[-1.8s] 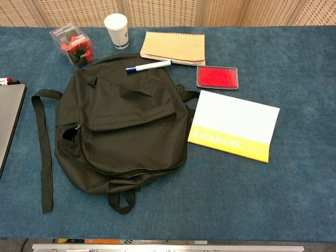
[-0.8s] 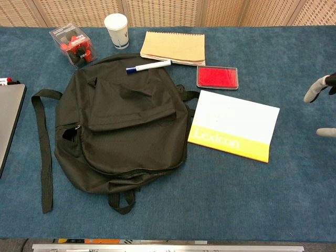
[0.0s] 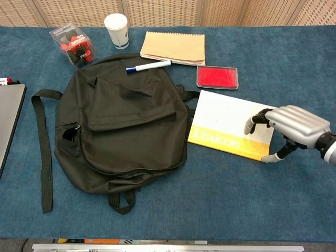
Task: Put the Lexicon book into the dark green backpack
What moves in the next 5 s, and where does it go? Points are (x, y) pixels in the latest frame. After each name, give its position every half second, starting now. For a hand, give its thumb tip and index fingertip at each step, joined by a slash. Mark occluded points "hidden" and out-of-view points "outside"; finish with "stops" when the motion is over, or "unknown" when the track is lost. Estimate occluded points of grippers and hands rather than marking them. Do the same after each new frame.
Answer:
white and yellow Lexicon book: (234, 125) (234, 127) (243, 123) (250, 118) (249, 119) (247, 115) (245, 110) (244, 96) (242, 93) (240, 92) (240, 89)
right robot hand: (262, 159)/(246, 133) (260, 162)/(238, 126) (268, 157)/(247, 120) (281, 143)/(261, 106) (275, 152)/(254, 115) (271, 144)/(252, 112) (268, 134)/(252, 109) (270, 108)/(259, 93) (267, 105)/(261, 93) (263, 104)/(262, 93) (263, 101)/(265, 94)

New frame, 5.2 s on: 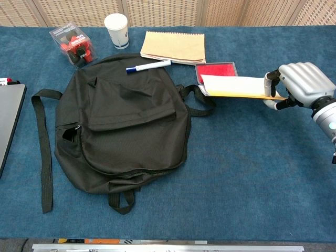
white and yellow Lexicon book: (240, 87) (254, 72) (276, 41) (296, 30) (302, 32) (304, 33) (305, 34) (311, 29) (313, 27) (302, 32) (255, 66)
left robot hand: outside outside (8, 139)/(35, 112) (48, 156)/(77, 138) (77, 164)/(104, 148) (86, 163)/(112, 146) (80, 164)/(103, 148) (102, 167)/(118, 156) (119, 153)/(122, 147) (116, 130)/(112, 123) (110, 86)/(102, 77)
right robot hand: (264, 100)/(268, 95) (278, 86)/(282, 80) (303, 55)/(309, 49) (324, 47)/(331, 39) (332, 47)/(335, 40) (335, 48)/(335, 40) outside outside outside outside (295, 83)/(303, 75)

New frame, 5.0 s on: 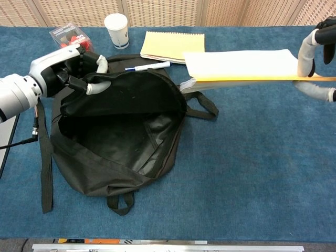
white and yellow Lexicon book: (252, 68) (224, 84) (162, 113) (129, 122) (117, 122) (121, 123) (117, 109) (120, 119) (120, 113) (123, 119) (125, 121)
dark green backpack: (119, 125) (119, 123) (119, 116) (118, 112) (118, 110) (117, 111) (117, 113) (117, 113) (117, 113) (117, 113) (117, 118)
left robot hand: (110, 83)/(101, 74) (112, 65)/(105, 54) (114, 50)/(107, 39) (108, 44)/(101, 30) (100, 43)/(93, 29) (96, 47)/(90, 32) (91, 50)/(86, 35) (88, 51)/(83, 36) (86, 52)/(82, 37) (86, 53)/(83, 38) (86, 66)/(81, 53)
right robot hand: (295, 83)/(303, 75) (258, 98)/(268, 89) (190, 128)/(197, 119) (147, 138)/(152, 131) (132, 138)/(135, 132) (137, 141)/(140, 135) (133, 127)/(135, 121) (134, 138)/(136, 133) (137, 132)/(139, 127) (145, 140)/(119, 107) (169, 135)/(139, 92)

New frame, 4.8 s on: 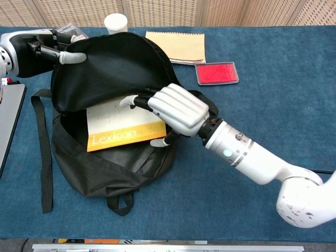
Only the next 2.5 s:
dark green backpack: (117, 115) (118, 122) (119, 125) stops
left robot hand: (86, 57)/(81, 43) (86, 78)/(80, 65) (81, 100)/(86, 74) (66, 103)/(85, 55) (23, 81)/(30, 35) outside
right robot hand: (151, 143)/(121, 106) (190, 125)/(161, 76) (218, 114)/(191, 58) (241, 104)/(219, 55) (298, 85)/(297, 64) outside

